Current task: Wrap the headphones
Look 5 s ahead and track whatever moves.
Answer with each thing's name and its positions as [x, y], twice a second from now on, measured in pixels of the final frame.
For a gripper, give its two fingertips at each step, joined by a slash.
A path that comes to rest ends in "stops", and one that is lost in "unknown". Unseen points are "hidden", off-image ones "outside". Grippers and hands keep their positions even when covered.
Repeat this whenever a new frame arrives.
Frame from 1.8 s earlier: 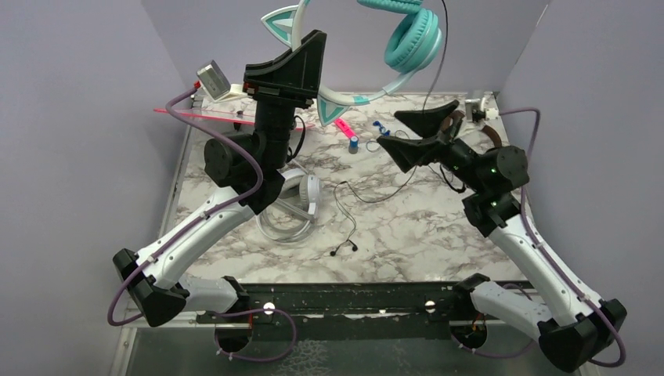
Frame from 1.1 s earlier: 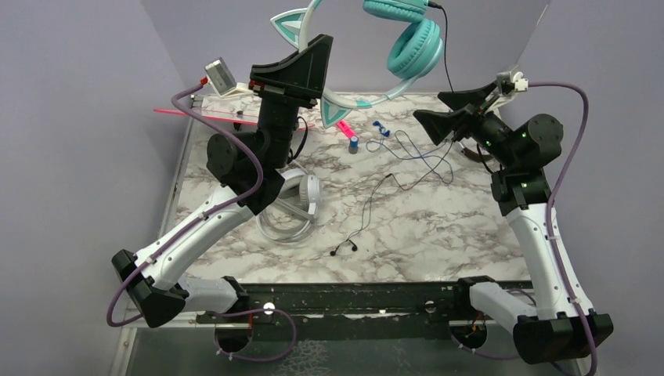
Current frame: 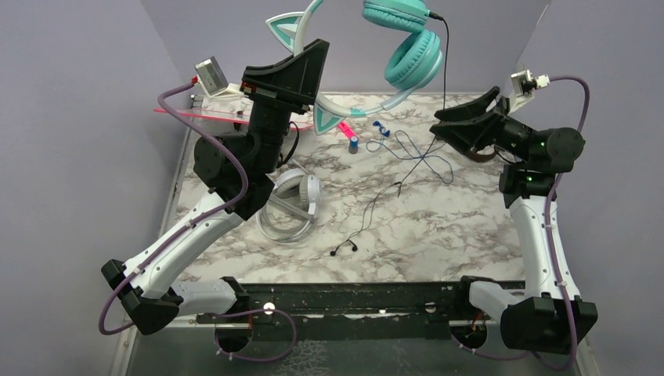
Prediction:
teal cat-ear headphones: [373, 54] [384, 98] [384, 147] [374, 182] [368, 176] [359, 172] [352, 166] [349, 149] [356, 132] [366, 119] [369, 107]
thin black audio cable: [421, 159] [403, 176] [390, 191] [385, 197] [378, 195] [370, 194] [366, 191] [365, 183] [365, 175] [366, 168] [369, 161]
robot's left gripper: [322, 39]/[324, 39] [344, 38]/[343, 41] [371, 115]/[368, 119] [378, 145]/[378, 149] [363, 146]/[366, 151] [348, 138]/[354, 144] [331, 130]/[337, 135] [324, 119]/[331, 124] [322, 104]/[330, 106] [329, 89]/[337, 89] [333, 84]/[341, 85]
robot's right gripper: [433, 124]/[436, 113] [427, 115]/[427, 115] [419, 148]/[419, 148] [408, 145]/[408, 145] [403, 134]/[403, 134] [389, 140]/[389, 140] [384, 140]/[384, 139] [370, 135]/[371, 136] [363, 129]/[363, 129] [357, 130]/[357, 129] [362, 124]/[363, 124]

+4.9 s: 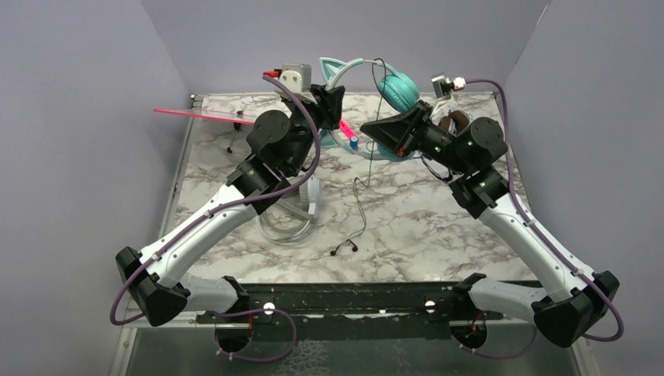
teal cat-ear headphones: [369, 108] [369, 101] [368, 87] [368, 71] [368, 58] [370, 57] [370, 57] [370, 56] [370, 56] [374, 63] [384, 97]
thin black audio cable: [368, 161] [370, 159] [368, 150] [366, 139] [364, 129] [363, 127] [361, 127] [360, 129] [358, 130] [365, 134] [372, 150]
robot's left gripper: [333, 84]/[340, 85] [331, 82]/[339, 83] [327, 75]/[335, 75] [328, 71]/[336, 70] [318, 53]/[325, 50] [318, 49]/[325, 46] [319, 45]/[326, 43] [321, 44]/[328, 42] [315, 45]/[322, 43] [315, 48]/[323, 46] [339, 66]/[346, 65]
robot's right gripper: [361, 127]/[362, 126] [362, 129]/[362, 129] [361, 144]/[361, 144] [363, 140]/[364, 140] [357, 160]/[357, 159] [344, 173]/[345, 166] [341, 185]/[341, 179] [336, 184]/[336, 183] [361, 210]/[361, 210] [368, 234]/[368, 233] [369, 216]/[369, 216]

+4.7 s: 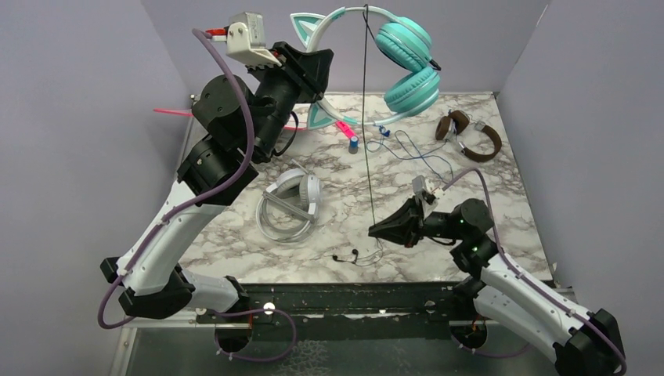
teal cat-ear headphones: [376, 66] [389, 117] [358, 216] [339, 207] [340, 189] [359, 154] [368, 133] [371, 92] [376, 81] [378, 68] [380, 77]
thin black audio cable: [367, 135] [376, 161] [366, 206] [360, 201] [356, 193] [368, 167] [369, 148] [369, 117] [369, 98] [375, 90] [375, 101]
robot's left gripper: [319, 50]/[327, 48] [345, 94]/[352, 95] [337, 181]/[342, 185] [322, 176]/[327, 181] [316, 158]/[322, 162] [335, 121]/[340, 123] [336, 104]/[342, 106] [325, 78]/[332, 78] [328, 69]/[334, 69] [329, 62]/[335, 61] [330, 68]/[336, 67]
robot's right gripper: [369, 230]/[369, 230] [379, 196]/[380, 195] [395, 163]/[395, 162] [392, 167]/[392, 167] [377, 172]/[377, 172] [366, 149]/[366, 149] [366, 134]/[367, 134] [368, 136]/[370, 135] [370, 147]/[380, 142] [377, 179]/[389, 161] [368, 182]/[370, 160]

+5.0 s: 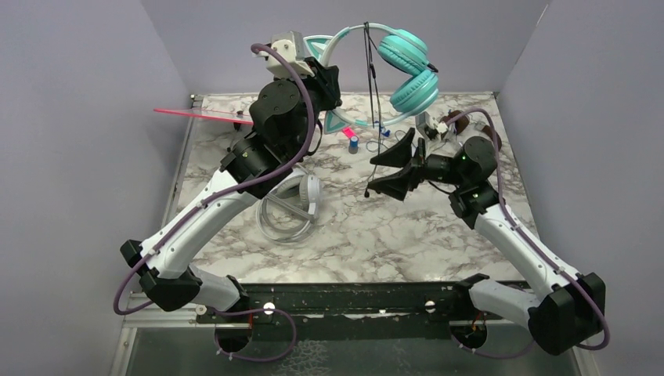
teal cat-ear headphones: [380, 77] [383, 78] [384, 77] [385, 112] [368, 211] [351, 237] [342, 235] [343, 233] [343, 222] [343, 211] [361, 222]
thin black audio cable: [375, 101] [375, 102] [375, 99] [375, 119] [365, 202] [356, 225] [351, 225] [350, 224] [351, 216] [354, 207] [364, 218]
robot's left gripper: [330, 68]/[336, 67] [333, 68]/[338, 67] [334, 67]/[340, 66] [339, 80]/[345, 80] [349, 173]/[352, 177] [342, 198]/[344, 203] [331, 194]/[332, 198] [334, 194]/[336, 199] [329, 174]/[331, 177] [335, 166]/[337, 169] [344, 183]/[345, 186]
robot's right gripper: [368, 182]/[370, 160] [365, 183]/[365, 178] [364, 182]/[362, 177] [366, 177]/[366, 177] [376, 172]/[376, 172] [381, 201]/[381, 201] [381, 211]/[381, 211] [377, 208]/[377, 208] [375, 201]/[375, 201] [377, 199]/[378, 199] [381, 197]/[382, 198]

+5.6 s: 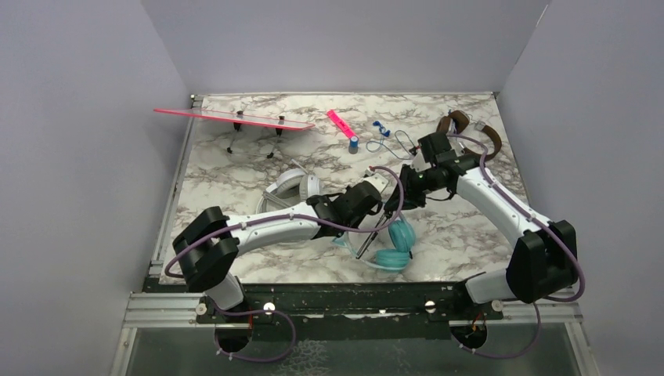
robot's left gripper: [354, 214]/[356, 215] [357, 217]/[360, 218] [360, 216]/[362, 217] [362, 214]/[365, 215] [365, 214]/[367, 216] [367, 213]/[369, 214] [366, 213]/[368, 214] [363, 216]/[365, 217] [360, 220]/[362, 221] [356, 212]/[368, 219] [362, 176]/[385, 189]
robot's right gripper: [387, 207]/[388, 208] [385, 208]/[389, 210] [386, 208]/[392, 210] [387, 207]/[395, 210] [388, 208]/[399, 211] [391, 205]/[402, 208] [392, 204]/[402, 207] [415, 180]/[428, 185] [409, 194]/[424, 200] [411, 183]/[426, 189] [417, 170]/[438, 175]

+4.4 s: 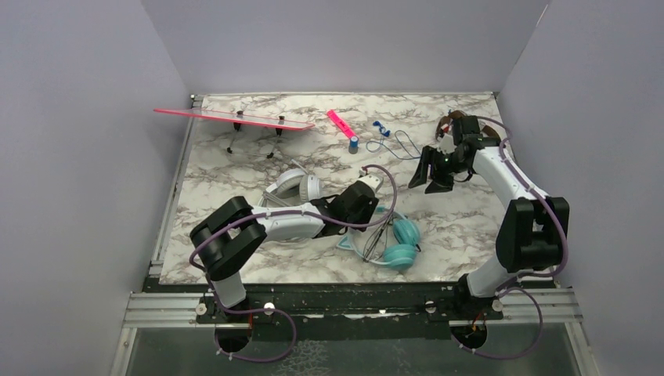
brown headphones: [468, 135] [468, 135] [468, 135] [468, 135] [463, 132] [460, 129] [445, 125] [430, 129] [419, 134] [419, 114] [401, 115]
robot's left gripper: [357, 214]/[368, 219] [358, 191]/[379, 202] [334, 145]/[363, 165] [314, 160]/[343, 181] [321, 163]/[349, 184] [321, 161]/[350, 181] [319, 160]/[348, 178] [317, 151]/[344, 164] [334, 145]/[355, 166] [384, 166]/[402, 187] [403, 149]/[426, 164]
robot's right gripper: [410, 185]/[425, 191] [416, 175]/[434, 180] [426, 142]/[452, 150] [471, 120]/[489, 138] [481, 140]/[495, 154] [482, 148]/[482, 148] [475, 136]/[475, 136] [453, 134]/[453, 134] [429, 136]/[429, 137] [442, 131]/[442, 131] [428, 136]/[429, 136]

